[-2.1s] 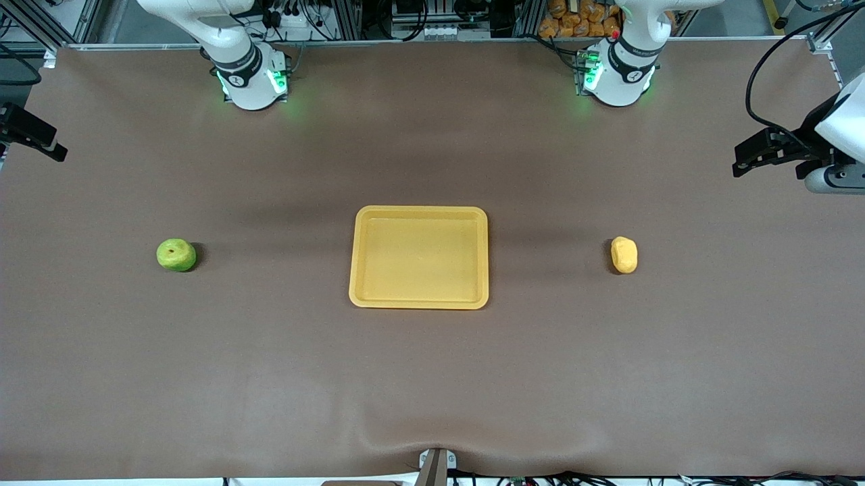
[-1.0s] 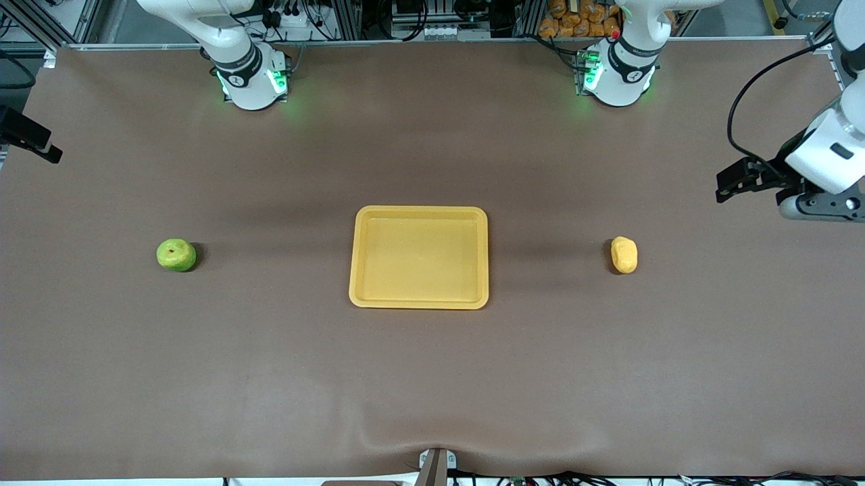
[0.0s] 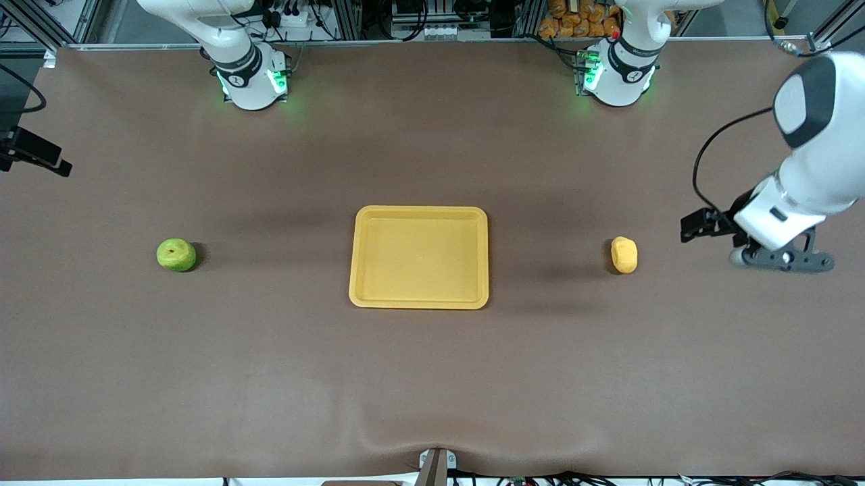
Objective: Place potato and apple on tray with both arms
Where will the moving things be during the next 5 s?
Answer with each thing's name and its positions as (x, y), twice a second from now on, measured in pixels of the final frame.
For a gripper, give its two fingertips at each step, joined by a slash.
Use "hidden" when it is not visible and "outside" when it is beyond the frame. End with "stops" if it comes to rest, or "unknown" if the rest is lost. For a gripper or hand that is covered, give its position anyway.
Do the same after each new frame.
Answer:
yellow potato: (623, 254) (623, 254) (623, 254) (623, 254) (623, 254) (623, 254) (623, 255) (624, 259) (626, 265) (622, 268) (571, 261)
robot's left gripper: (687, 244)/(736, 248) (648, 278)/(691, 283) (624, 285)/(664, 290) (606, 272)/(644, 273) (609, 258)/(644, 257) (611, 255)/(646, 254) (610, 255)/(637, 253) (614, 260)/(634, 259) (615, 263)/(637, 264) (614, 266)/(638, 267) (564, 268)/(588, 266)
robot's right gripper: (14, 167)/(69, 172) (45, 190)/(96, 195) (50, 192)/(100, 198) (59, 204)/(107, 211) (71, 227)/(114, 236) (85, 243)/(125, 252) (110, 252)/(147, 261) (130, 256)/(165, 264) (141, 256)/(174, 264) (149, 255)/(181, 264) (157, 252)/(188, 262)

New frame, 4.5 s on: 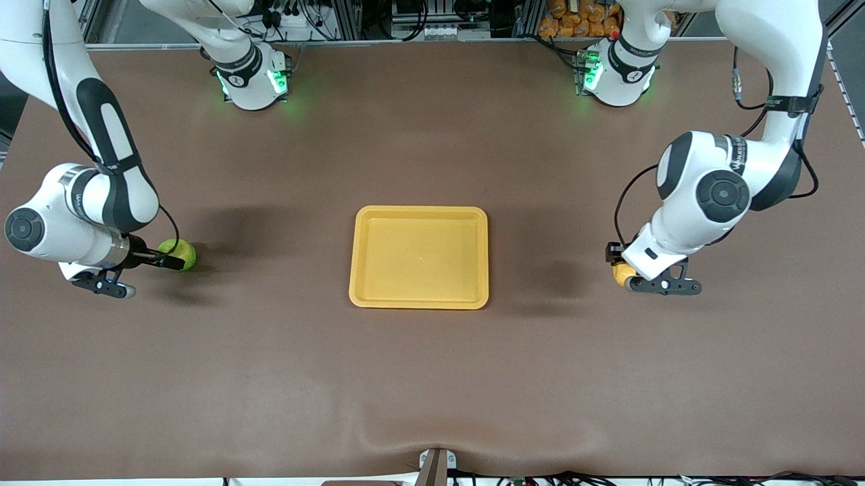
green apple: (176, 255) (176, 255) (176, 255) (176, 255) (178, 255) (179, 254) (210, 258) (234, 265) (270, 273) (311, 278) (346, 269)
yellow potato: (626, 269) (575, 261) (525, 254) (481, 248) (464, 247) (464, 246) (465, 247) (465, 250) hidden (465, 250) (465, 250)
robot's left gripper: (615, 266)/(640, 267) (569, 269)/(593, 267) (493, 254)/(516, 250) (466, 247)/(489, 243) (453, 248)/(475, 245) (456, 250)/(476, 248) (454, 247)/(474, 245) (449, 246)/(483, 243) (458, 247)/(495, 242) (513, 248)/(558, 245) (605, 235)/(657, 235)
robot's right gripper: (148, 255)/(180, 264) (156, 253)/(188, 262) (164, 254)/(193, 262) (165, 254)/(192, 263) (168, 254)/(196, 262) (168, 253)/(197, 260) (198, 257)/(226, 268) (220, 263)/(248, 277) (249, 269)/(275, 287) (300, 276)/(324, 298) (338, 264)/(360, 287)

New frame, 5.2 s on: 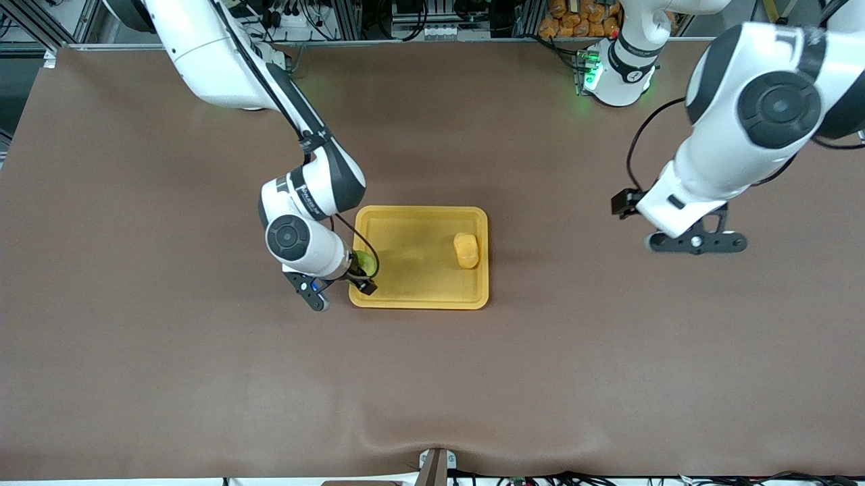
green apple: (359, 265) (372, 261) (379, 260) stops
robot's left gripper: (627, 219)/(680, 218) (675, 201)/(728, 199) (686, 188)/(741, 191) (706, 166)/(764, 171) (714, 156)/(770, 160) (711, 167)/(769, 172) (714, 168)/(773, 173) stops
robot's right gripper: (348, 260)/(370, 283) (362, 255)/(383, 278) (367, 253)/(388, 275) (367, 254)/(389, 279) (363, 256)/(386, 283) (327, 264)/(352, 294) (268, 260)/(292, 295) (227, 252)/(251, 289) (166, 258)/(191, 293) (93, 221)/(128, 249) (3, 164)/(50, 177)

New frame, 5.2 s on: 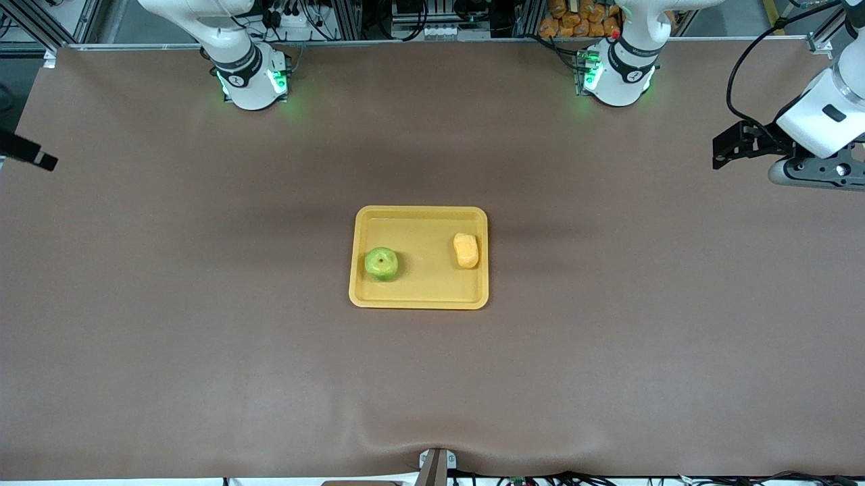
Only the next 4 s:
robot's right gripper: (6, 151)/(56, 164) outside/(37, 139) outside/(24, 146) outside/(41, 136) outside/(53, 136) stops

